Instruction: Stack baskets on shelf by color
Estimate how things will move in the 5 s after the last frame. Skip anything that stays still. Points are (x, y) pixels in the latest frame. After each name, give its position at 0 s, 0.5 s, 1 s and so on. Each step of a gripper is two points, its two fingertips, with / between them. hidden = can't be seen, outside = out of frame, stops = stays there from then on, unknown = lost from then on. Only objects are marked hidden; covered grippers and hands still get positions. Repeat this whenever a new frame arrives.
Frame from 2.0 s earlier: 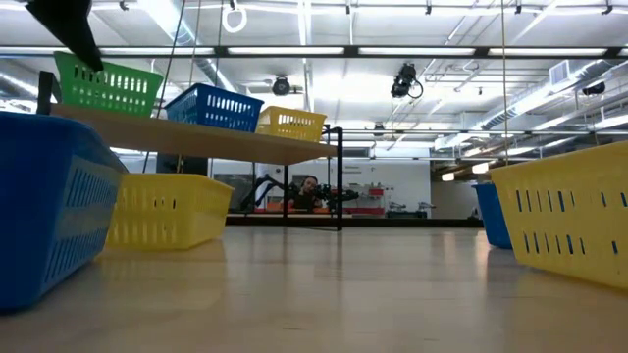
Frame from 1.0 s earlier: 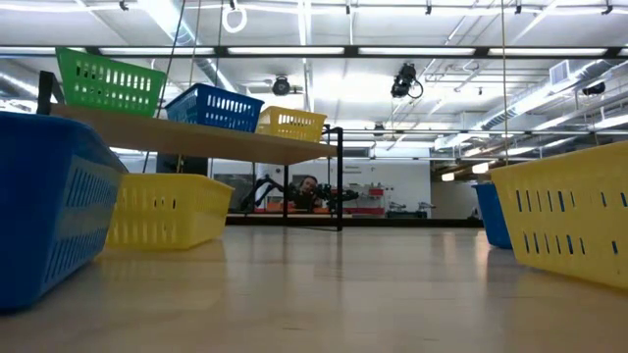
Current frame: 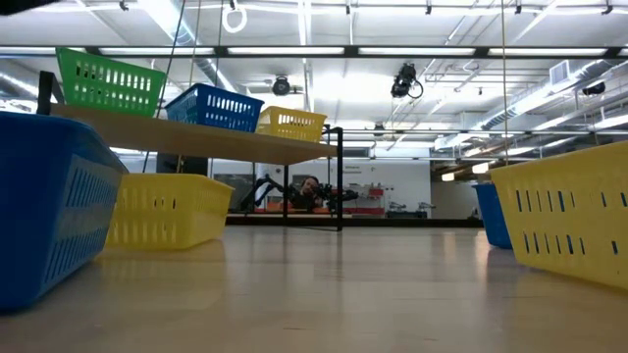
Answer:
blue plastic basket: (51, 206) (55, 206) (59, 200) (123, 67) (247, 3) (239, 32) (231, 61) (228, 81) (227, 90) (225, 105) (225, 105)
left gripper: outside outside (51, 149)/(45, 149) outside outside outside (234, 70)/(230, 68) (236, 84)/(231, 82) (237, 91)/(231, 89) (234, 79)/(226, 76) (233, 11)/(226, 9)
right gripper: outside outside outside outside outside outside (357, 19)/(351, 14) (358, 17)/(352, 12) (358, 17)/(352, 12) (358, 19)/(352, 14) (281, 6)/(275, 3)

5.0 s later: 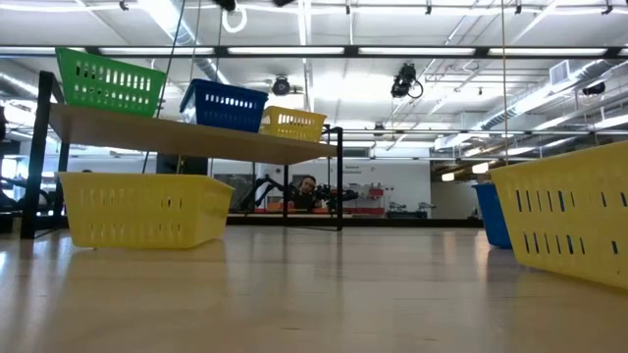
yellow plastic basket: (146, 210) (146, 210) (146, 210) (149, 208) (163, 199) (195, 130) (248, 27) (278, 31) (285, 62) (287, 75) (289, 82)
right gripper: (281, 6)/(275, 3) outside (119, 118)/(147, 113) (151, 179)/(171, 167) (188, 186)/(199, 179) (234, 118)/(239, 115) (282, 8)/(285, 5) (307, 23)/(310, 21) (315, 60)/(318, 57) (317, 73)/(320, 70) (318, 81)/(321, 78)

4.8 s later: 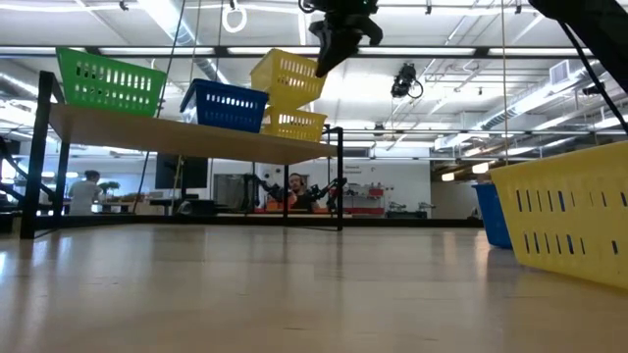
yellow plastic basket: (289, 79) (289, 86) (290, 92) (294, 100) (296, 111) (296, 120) stops
right gripper: (318, 77)/(321, 75) (318, 85)/(321, 82) (318, 93)/(321, 90) (318, 100)/(321, 97) (321, 95)/(318, 93) (324, 78)/(316, 76) (342, 66)/(337, 64) (388, 104)/(390, 97) (435, 129)/(448, 116) (469, 112)/(490, 95) (472, 101)/(495, 82)

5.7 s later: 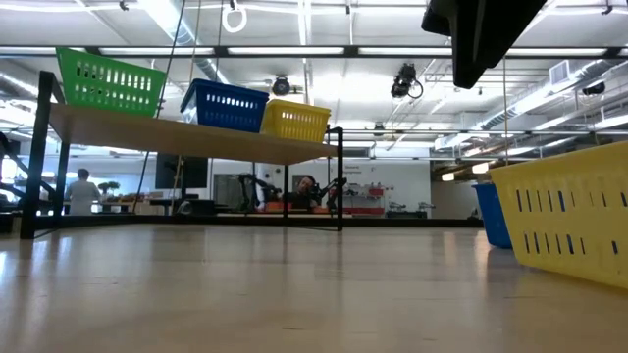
green plastic basket: hidden hidden (196, 5) (218, 5) (208, 9) (150, 24) (111, 37) (109, 46) (115, 50) (114, 55) (111, 67)
right gripper: (464, 88)/(490, 67) (460, 88)/(487, 68) (457, 88)/(484, 70) (458, 96)/(484, 81) (456, 113)/(482, 102) (448, 118)/(474, 109) (442, 115)/(468, 106) (435, 111)/(462, 100) (431, 107)/(457, 96) (435, 106)/(462, 93) (444, 102)/(475, 88)

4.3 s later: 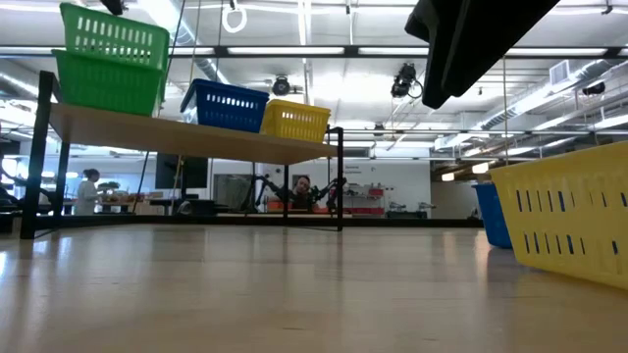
green plastic basket: (115, 50) (112, 62) (110, 74) (109, 78) (112, 80) (116, 82) stops
left gripper: (121, 14)/(115, 14) (118, 14)/(112, 13) (115, 14)/(109, 13) (102, 43)/(91, 41) (127, 75)/(115, 72) outside outside outside outside outside outside
right gripper: (431, 107)/(456, 95) (441, 104)/(469, 90) (450, 100)/(482, 84) (452, 96)/(486, 78) (447, 92)/(482, 73) outside outside outside outside outside outside

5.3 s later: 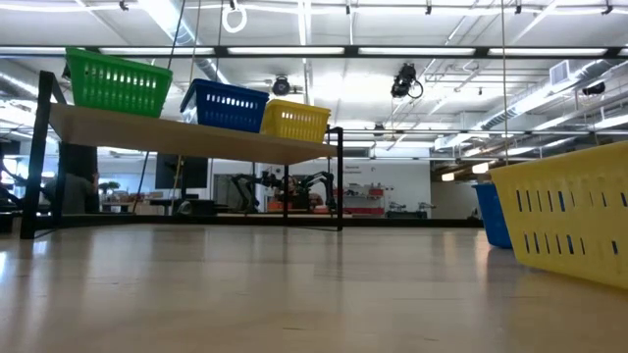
yellow plastic basket: (571, 214) (568, 206) (553, 182) (415, 67) (343, 44) (306, 47) (296, 67) (299, 88) (298, 100) (297, 109) (295, 117)
right gripper: outside outside outside (478, 83)/(482, 77) (376, 59)/(380, 55) (324, 60)/(328, 57) (309, 78)/(313, 75) (315, 96)/(318, 93) (321, 99)/(318, 95) (345, 96)/(341, 93) (364, 94)/(360, 91)

